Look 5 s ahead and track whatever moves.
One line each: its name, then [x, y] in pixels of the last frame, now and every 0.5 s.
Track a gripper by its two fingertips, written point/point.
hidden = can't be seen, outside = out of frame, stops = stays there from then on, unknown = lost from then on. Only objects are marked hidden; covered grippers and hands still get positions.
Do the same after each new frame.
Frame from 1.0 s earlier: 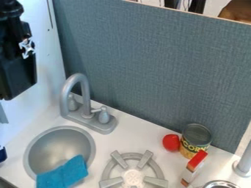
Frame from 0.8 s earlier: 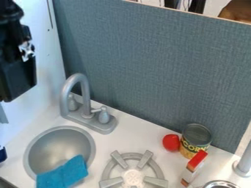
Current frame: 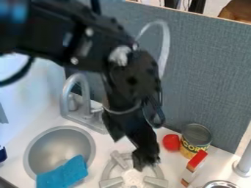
small red, orange and white box: [194, 168] [194, 168] [194, 168] [194, 168] [194, 168] [194, 169] [185, 170] [168, 169] [146, 158] [133, 144] [132, 137]
black robot gripper: [115, 141]/[138, 169] [126, 157]/[147, 182] [149, 165]/[172, 187] [168, 163]/[190, 184] [179, 161]/[201, 181] [186, 164]/[200, 177] [178, 166]/[190, 176] [162, 164]/[174, 174] [140, 155]/[153, 164] [126, 142]/[139, 147] [125, 134]/[138, 139]

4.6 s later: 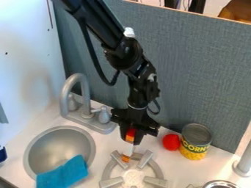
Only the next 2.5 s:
small red, orange and white box: [130, 141] [132, 136] [135, 131] [138, 128] stops
black robot gripper: [124, 139]/[136, 144] [126, 133]/[138, 138] [128, 128]/[140, 133] [128, 125]/[141, 131] [118, 128]/[138, 138] [122, 124]/[143, 135]

